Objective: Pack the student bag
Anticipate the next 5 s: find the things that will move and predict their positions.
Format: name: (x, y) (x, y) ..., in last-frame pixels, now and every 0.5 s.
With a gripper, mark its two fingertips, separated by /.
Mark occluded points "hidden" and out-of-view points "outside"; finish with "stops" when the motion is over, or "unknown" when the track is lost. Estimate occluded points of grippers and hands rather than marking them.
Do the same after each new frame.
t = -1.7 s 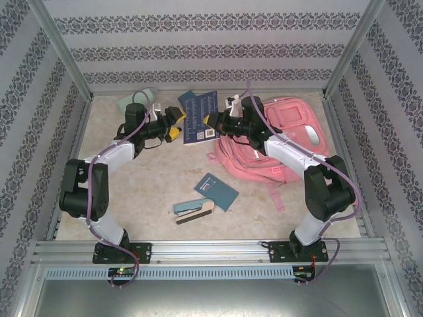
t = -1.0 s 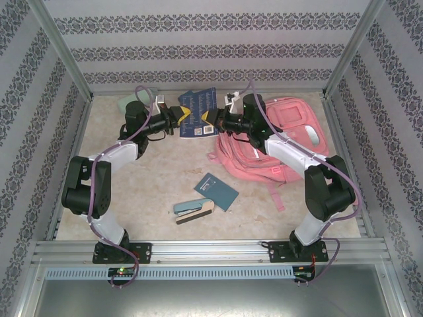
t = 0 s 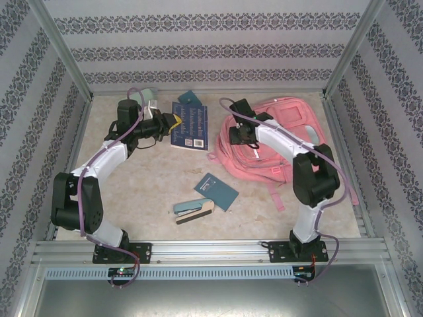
dark blue book: (190, 126) (204, 129) (218, 132) hidden hidden hidden hidden hidden hidden hidden hidden
pink backpack: (271, 141) (264, 138) (256, 134) (256, 134) (257, 133) (259, 134) (264, 137) (275, 142) stops
teal notebook: (217, 192) (217, 192) (217, 192) (217, 192) (217, 192) (217, 192) (217, 192) (217, 192) (217, 192) (217, 193) (197, 178)
robot's left gripper: (180, 122)/(180, 121) (180, 126)/(181, 124) (209, 128)/(210, 127) (244, 131)/(245, 130) (267, 135)/(272, 131) (248, 137)/(265, 129) (198, 133)/(216, 127) (162, 128)/(179, 120) (193, 142)/(199, 141) (217, 184)/(217, 185) (205, 180)/(205, 180)
robot's right gripper: (235, 139)/(246, 138) (244, 136)/(244, 136) (258, 106)/(259, 106) (261, 106)/(262, 107) (264, 103)/(264, 103) (270, 103)/(270, 103) (266, 116)/(266, 116) (257, 137)/(257, 137) (258, 134)/(259, 134) (258, 134)/(259, 134) (253, 135)/(262, 138)

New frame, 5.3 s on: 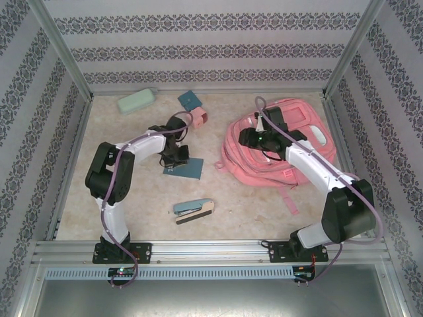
teal notebook: (183, 167) (182, 166) (182, 166) (183, 165) (180, 160) (187, 140) (198, 120) (204, 111) (200, 117) (195, 125) (191, 132)
robot's left gripper: (183, 165)/(184, 164) (162, 155)/(167, 153) (163, 165)/(167, 163) (166, 164)/(169, 163) (163, 162)/(166, 160) (165, 150)/(175, 143) (186, 131)/(190, 116) (203, 123)/(204, 111) (206, 113)/(206, 111) (194, 125)/(194, 123) (188, 135)/(190, 133)
robot's right gripper: (242, 138)/(250, 140) (199, 158)/(208, 159) (197, 166)/(206, 168) (195, 164)/(202, 167) (187, 153)/(190, 155) (193, 141)/(194, 143) (210, 117)/(212, 118) (213, 110)/(214, 112) (218, 112)/(220, 115) (233, 130)/(242, 133) (238, 142)/(247, 141)

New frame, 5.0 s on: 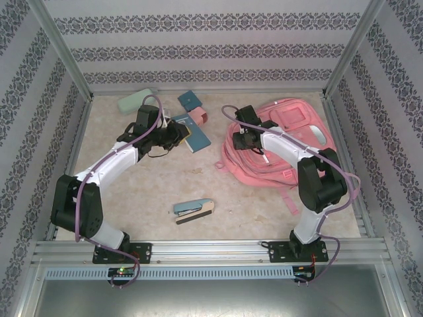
pink backpack: (278, 143) (278, 143) (275, 143) (259, 138) (257, 136) (259, 137) (261, 139) (267, 146) stops
teal notebook: (191, 133) (193, 134) (198, 135) (228, 129) hidden hidden hidden hidden hidden hidden hidden
robot's left gripper: (188, 135)/(190, 133) (190, 135)/(191, 134) (195, 137)/(197, 136) (228, 128)/(229, 127) (260, 133)/(262, 132) (252, 146)/(265, 140) (216, 133)/(230, 128) (182, 133)/(196, 129) (178, 173)/(194, 177) (190, 192)/(205, 205) (190, 200)/(203, 217)
robot's right gripper: (238, 143)/(248, 142) (245, 146)/(252, 145) (251, 132)/(251, 132) (258, 107)/(259, 107) (262, 105)/(263, 105) (264, 105)/(265, 105) (265, 116)/(266, 116) (261, 126)/(262, 126) stops

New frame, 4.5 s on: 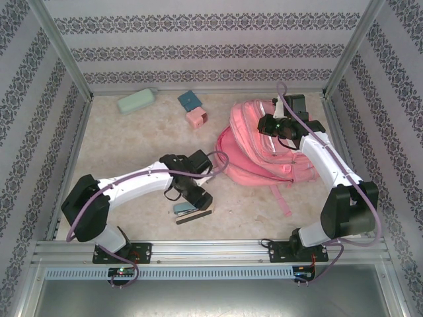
pink backpack: (267, 146) (267, 146) (267, 146) (267, 146) (267, 146) (267, 146) (267, 145) (263, 142) (256, 140) stops
blue and cream stapler: (194, 210) (189, 205) (184, 200) (183, 199) (183, 199) (183, 199) (193, 181) (218, 147) (236, 132) (246, 131) (251, 140)
robot's left gripper: (190, 192)/(205, 205) (190, 200)/(203, 217) (183, 182)/(198, 194) (181, 178)/(194, 184) (184, 197)/(190, 199) (186, 202)/(189, 203) (197, 188)/(198, 189) (221, 147)/(221, 147) (241, 134)/(242, 134) (244, 131)/(252, 127) (237, 129)/(249, 125)
robot's right gripper: (260, 125)/(261, 125) (260, 125)/(260, 125) (260, 125)/(260, 125) (260, 125)/(260, 125) (260, 125)/(260, 125) (260, 125)/(260, 125) (259, 124)/(260, 124) (263, 114)/(263, 114) (261, 111)/(261, 111) stops

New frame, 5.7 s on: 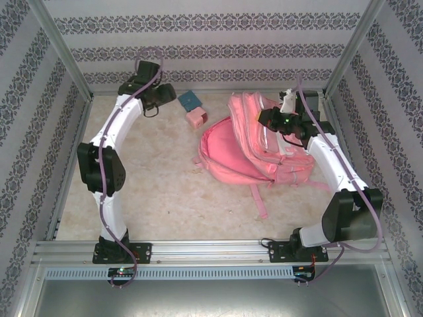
pink backpack: (256, 143) (257, 147) (258, 151) stops
mint green pencil case: hidden hidden (138, 105) (150, 123) (161, 140) (169, 151) (170, 153) (172, 157) (175, 162) (179, 164) (179, 163)
robot's left gripper: (157, 102)/(171, 96) (140, 94)/(150, 83) (134, 93)/(140, 81) (137, 109)/(143, 96) (164, 138)/(172, 125) (153, 124)/(165, 113) (153, 149)/(166, 140) (157, 165)/(174, 156) (163, 154)/(183, 159) (168, 164)/(185, 172) (169, 167)/(183, 174)
robot's right gripper: (258, 118)/(259, 118) (260, 123)/(261, 123) (261, 126)/(262, 126) (258, 126)/(258, 126) (255, 126)/(255, 126) (255, 128)/(255, 128) (255, 128)/(256, 128) (253, 128)/(254, 128) (254, 128)/(255, 129) stops

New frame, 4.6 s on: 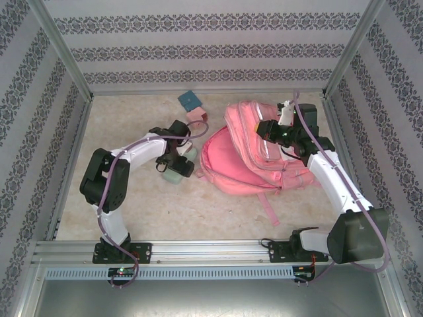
mint green pencil case: (180, 164) (179, 163) (192, 145) (220, 144) (229, 147) (232, 149) stops
pink cube pencil sharpener: (196, 118) (196, 118) (196, 118) (196, 118) hidden hidden hidden (196, 118) (196, 118) (195, 119) (190, 126)
robot's left gripper: (169, 165)/(186, 173) (169, 167)/(183, 174) (178, 147)/(191, 150) (212, 154)/(225, 155) (225, 154)/(240, 153) (223, 155)/(244, 153) (205, 139)/(227, 137) (179, 128)/(200, 126) (178, 114)/(197, 112) (181, 112)/(198, 110) (177, 130)/(194, 126)
robot's right gripper: (257, 128)/(257, 128) (257, 128)/(257, 128) (264, 122)/(264, 123) stops

